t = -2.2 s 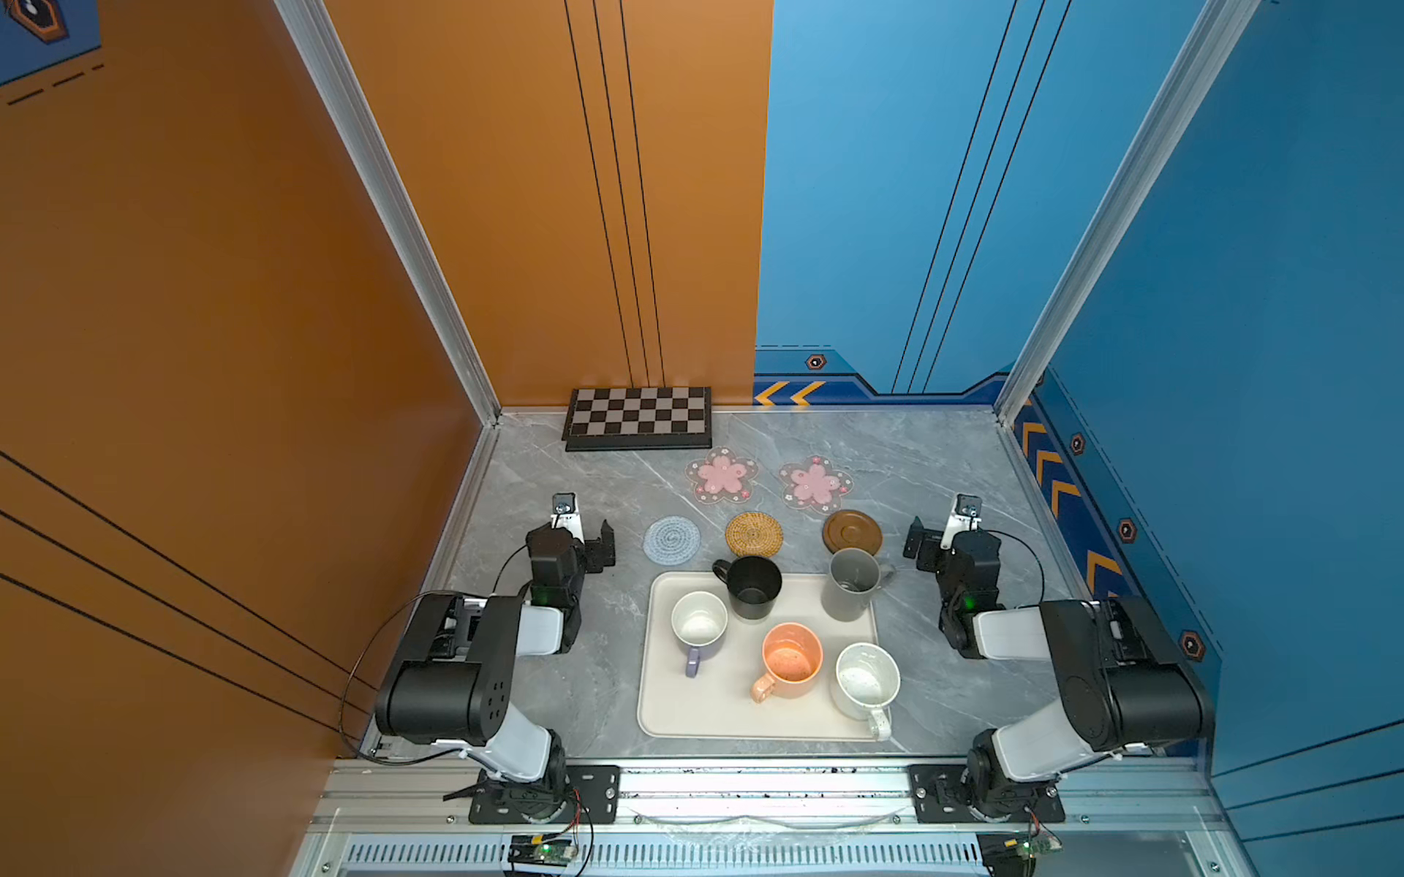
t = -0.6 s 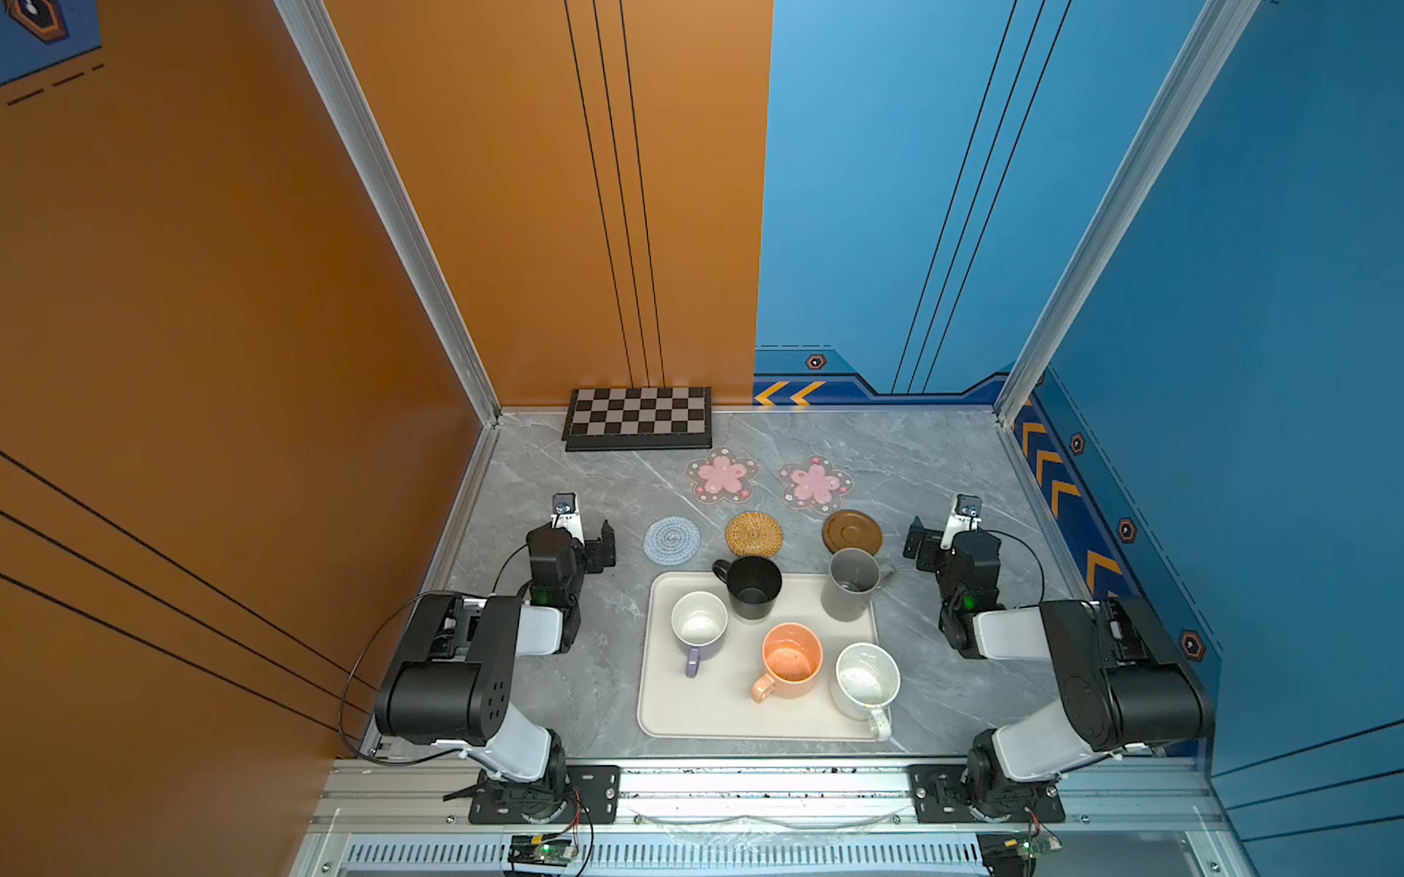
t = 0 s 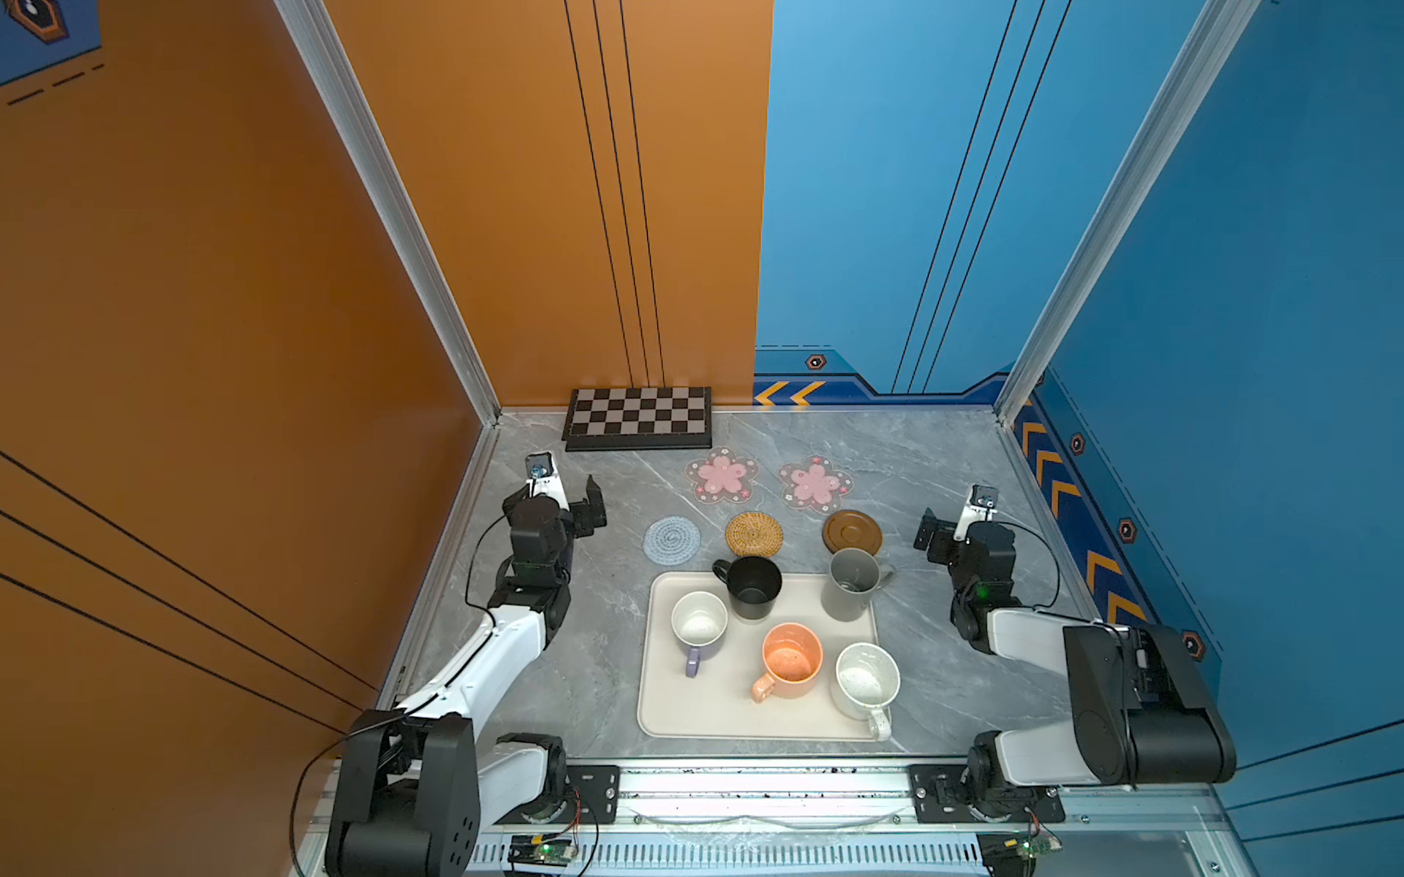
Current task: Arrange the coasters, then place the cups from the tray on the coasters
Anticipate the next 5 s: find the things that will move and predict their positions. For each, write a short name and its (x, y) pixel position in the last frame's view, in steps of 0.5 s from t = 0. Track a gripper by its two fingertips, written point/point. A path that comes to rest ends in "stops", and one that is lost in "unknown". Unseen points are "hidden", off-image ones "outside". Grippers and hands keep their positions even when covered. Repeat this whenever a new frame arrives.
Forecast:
light blue round coaster: (671, 539) (671, 539) (671, 539) (671, 539) (671, 539) (671, 539) (670, 541) (650, 542) (617, 545) (586, 548) (586, 548)
robot's left gripper: (534, 488)/(591, 481) (573, 472)/(626, 468) (619, 478)/(671, 477) (666, 488)/(717, 493) (680, 491)/(715, 492) (690, 508)/(692, 508) (684, 537)/(685, 537) (665, 539)/(666, 538) (626, 542)/(627, 541) (584, 548)/(585, 547) (567, 548)/(568, 548)
robot's right gripper: (928, 512)/(984, 523) (935, 471)/(995, 478) (921, 476)/(981, 479) (894, 479)/(954, 478) (891, 484)/(952, 482) (886, 488)/(947, 486) (897, 468)/(958, 474) (891, 472)/(952, 479) (883, 480)/(942, 485) stops

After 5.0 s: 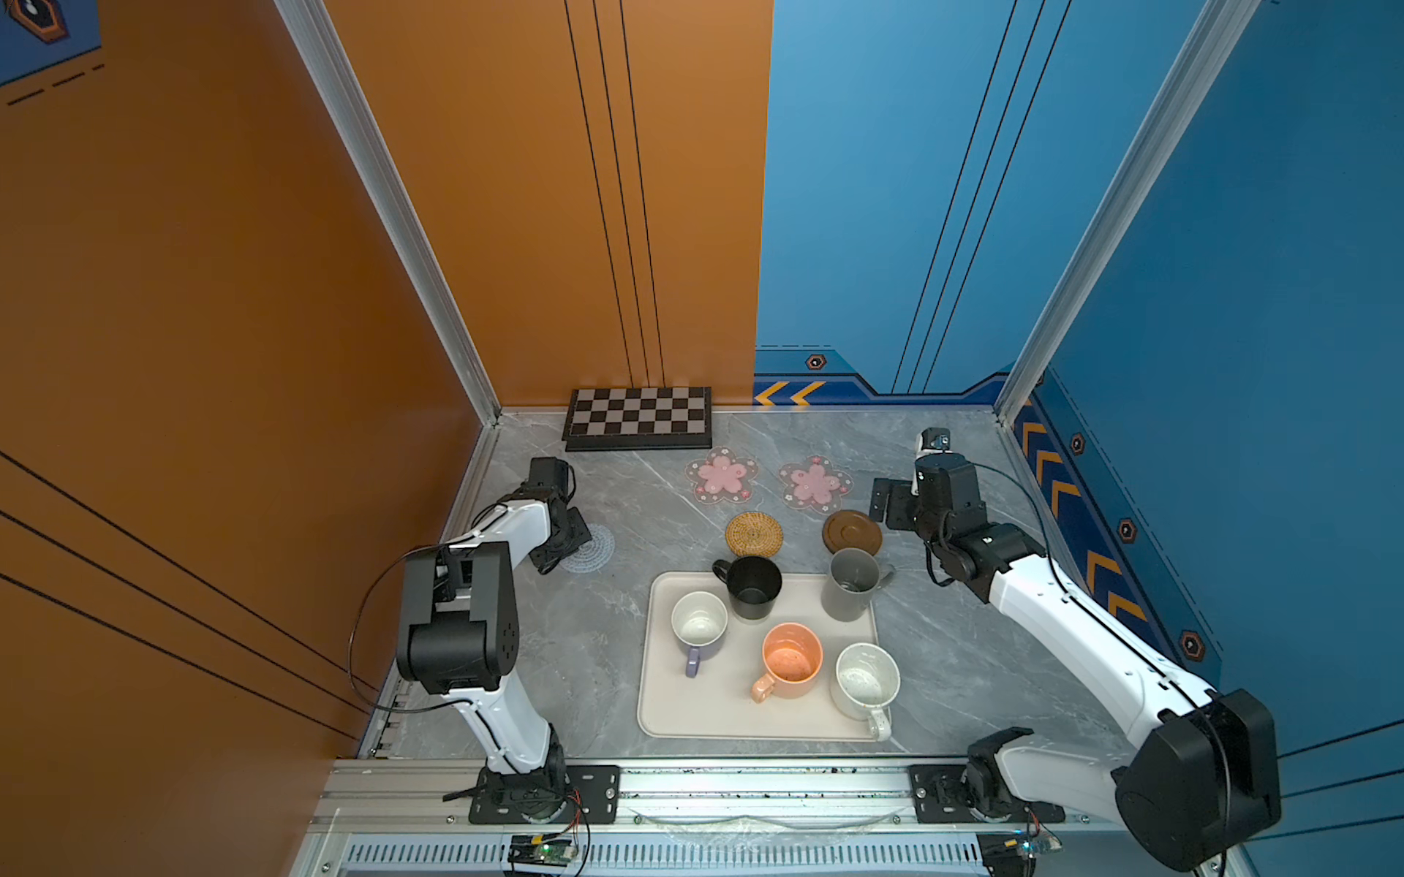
brown wooden round coaster: (851, 533) (851, 533) (851, 533) (851, 533) (851, 533) (851, 533) (851, 533) (851, 533) (853, 534) (860, 537) (889, 537)
robot's left gripper: (567, 548)/(568, 548) (599, 546)/(600, 546) (594, 543)/(595, 543) (584, 531)/(585, 530) (588, 517)/(589, 516) (596, 510)/(597, 510) (602, 526)/(603, 526) stops
robot's right gripper: (877, 486)/(936, 491) (864, 494)/(921, 497) (859, 496)/(917, 498) (845, 497)/(901, 497) (819, 504)/(871, 499) (812, 513)/(855, 508) (810, 522)/(835, 519) (815, 527)/(840, 525) (822, 536)/(849, 534) (830, 536)/(857, 533) (859, 536)/(886, 536)

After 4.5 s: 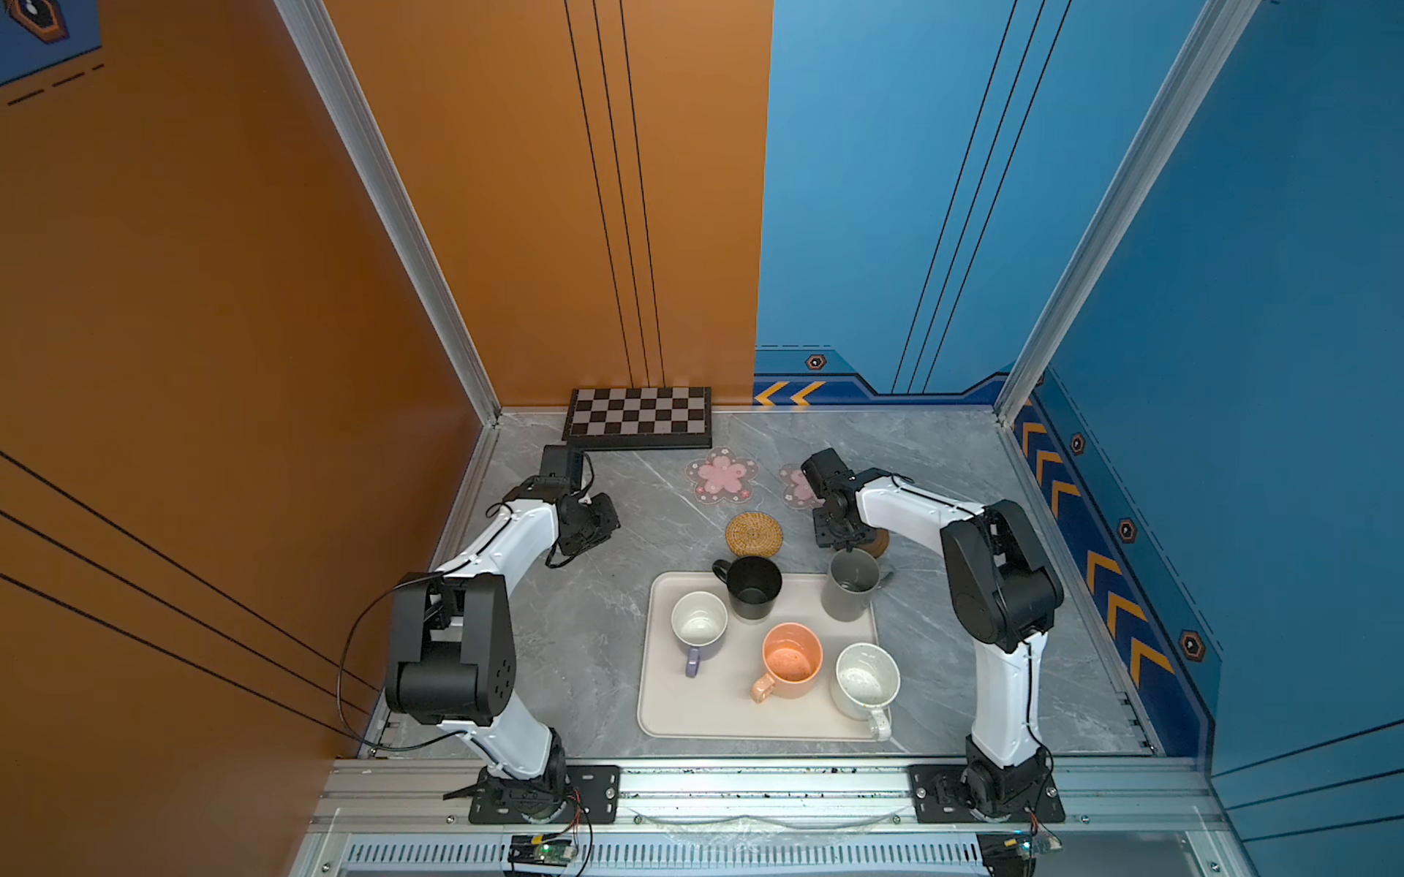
woven tan round coaster: (752, 535) (752, 535) (752, 535) (752, 535) (752, 535) (752, 535) (752, 535) (748, 535) (703, 535) (663, 534) (650, 531)
brown wooden round coaster: (860, 537) (889, 537) (917, 539) (930, 539) stops
robot's left gripper: (610, 533)/(611, 532) (611, 533)/(612, 532) (615, 533)/(616, 532) (620, 534)/(621, 533) (659, 519)/(660, 518) (718, 514)/(719, 514) (759, 535)/(760, 535) (751, 539)/(752, 539) (695, 541)/(696, 541) (664, 536)/(665, 535) (650, 531)/(651, 530)
robot's right gripper: (830, 536)/(857, 533) (859, 536)/(886, 536) (891, 540)/(919, 542) (904, 542)/(932, 545) (903, 541)/(935, 545) (910, 524)/(944, 529) (918, 535)/(953, 540) (917, 538)/(952, 543) (913, 538)/(948, 543) (900, 537)/(935, 541) (891, 528)/(926, 531)

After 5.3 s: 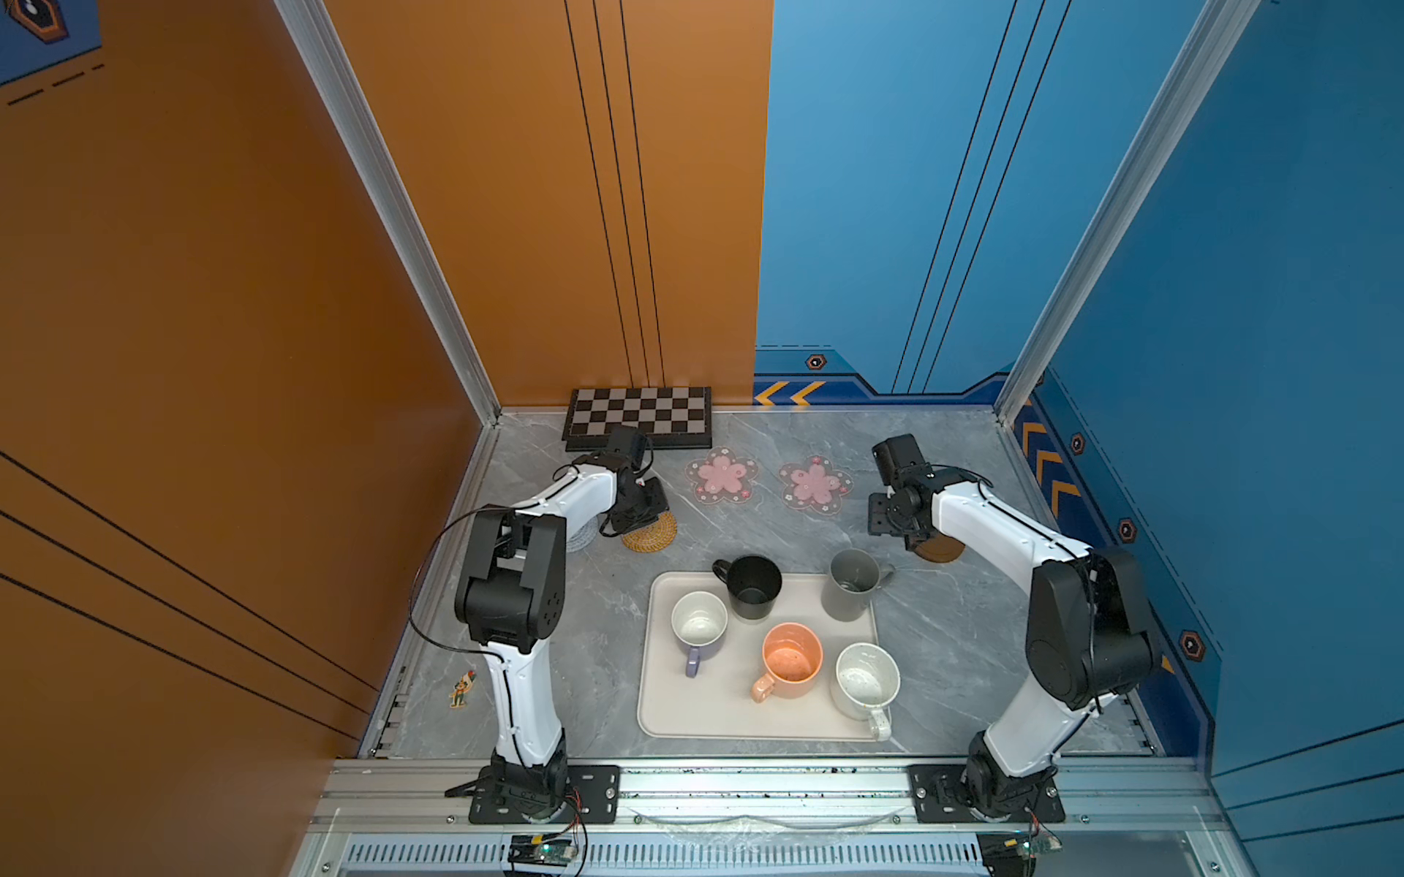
pink flower coaster: (816, 482) (816, 482) (816, 482) (816, 482) (816, 482) (816, 484) (818, 491) (823, 500) (830, 515) stops
robot's right gripper: (878, 521)/(913, 524) (840, 498)/(872, 498) (797, 471)/(834, 471) (804, 452)/(840, 458) (802, 456)/(837, 464) (802, 456)/(836, 464) (803, 462)/(837, 467) (811, 470)/(844, 472) (819, 487)/(854, 487) (788, 493)/(825, 489) (789, 508)/(825, 503)

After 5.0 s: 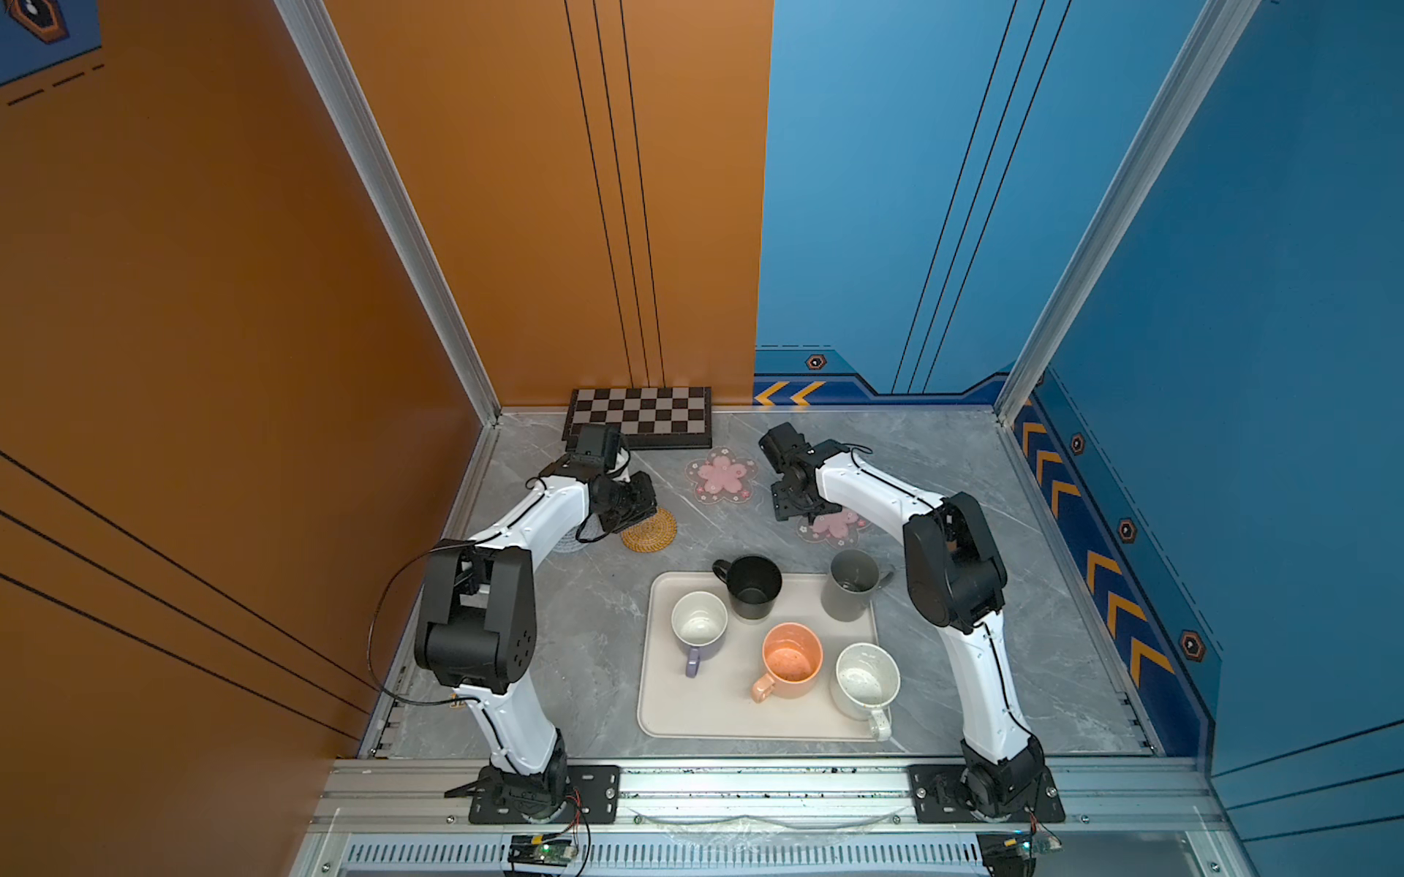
robot's left gripper: (654, 511)/(655, 510) (651, 517)/(652, 517) (651, 518)/(652, 517) (652, 517)/(653, 516) (659, 516)/(660, 515) (665, 515)/(666, 515) (667, 515)/(668, 514) (667, 514)/(668, 513) (668, 511)/(669, 511) (676, 503)/(683, 499) (678, 483)/(687, 479)
robot's right gripper: (789, 508)/(825, 503) (793, 515)/(829, 509) (801, 523)/(837, 517) (808, 530)/(845, 524) (821, 505)/(858, 505) (811, 479)/(847, 481) (813, 479)/(848, 481) (814, 489)/(849, 490) (820, 495)/(855, 496) (820, 492)/(857, 493) (788, 461)/(825, 462)

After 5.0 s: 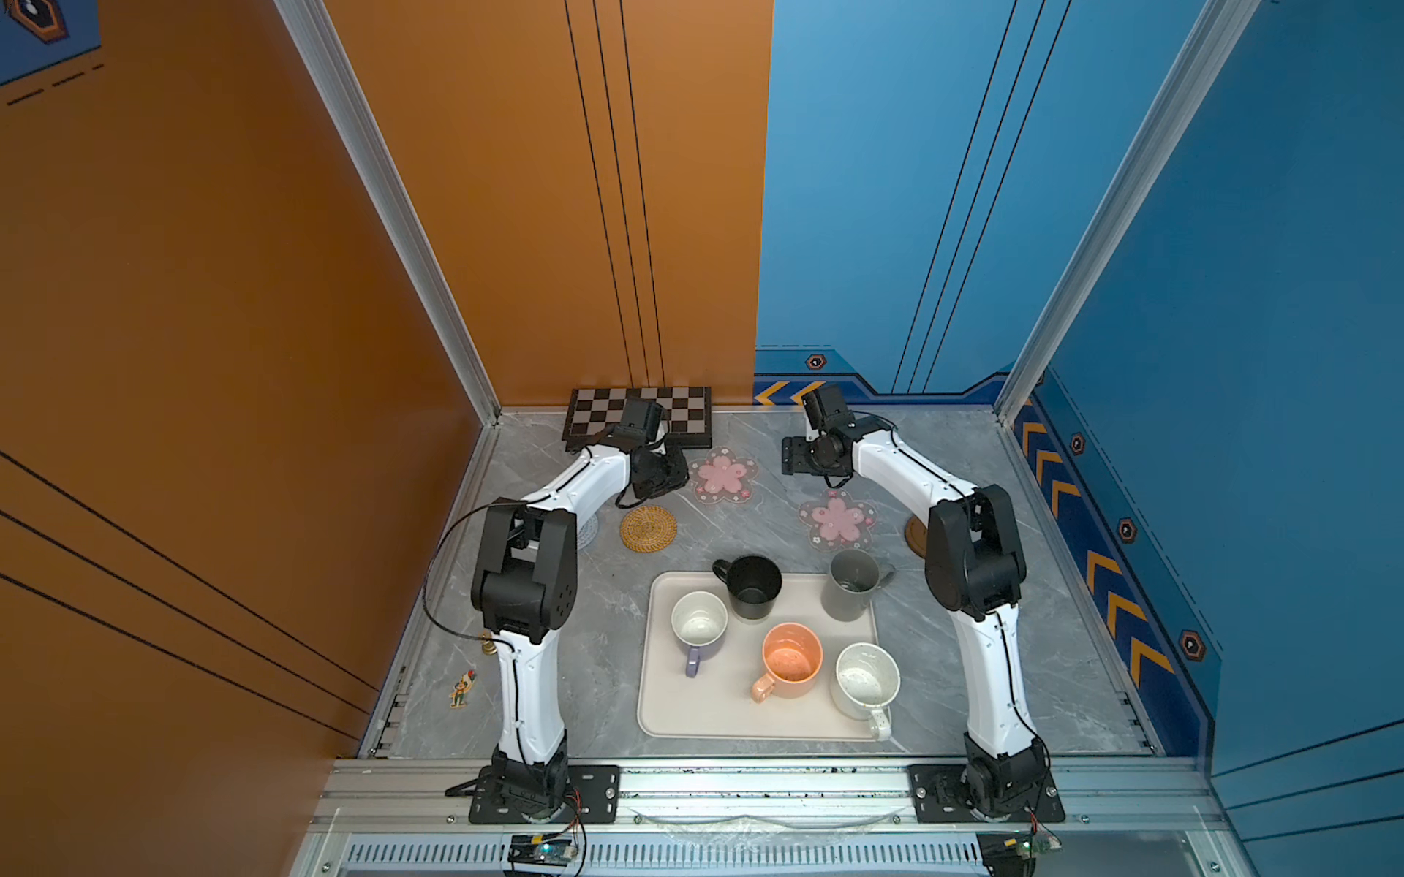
pink flower coaster: (722, 476) (722, 476) (722, 476) (722, 476) (729, 480) (734, 502) (738, 517) stops
robot's left gripper: (677, 483)/(686, 479) (672, 488)/(680, 483) (670, 477)/(677, 472) (682, 464)/(688, 459) (694, 468)/(700, 463) (701, 486)/(707, 480) (702, 502)/(708, 497) (707, 509)/(713, 504) (711, 511)/(717, 505) (710, 498)/(716, 492) (705, 498)/(711, 493)
robot's right gripper: (785, 461)/(822, 463) (774, 477)/(808, 483) (761, 468)/(794, 477) (737, 463)/(768, 473) (733, 470)/(764, 479) (735, 502)/(767, 509) (734, 519)/(768, 526) stops

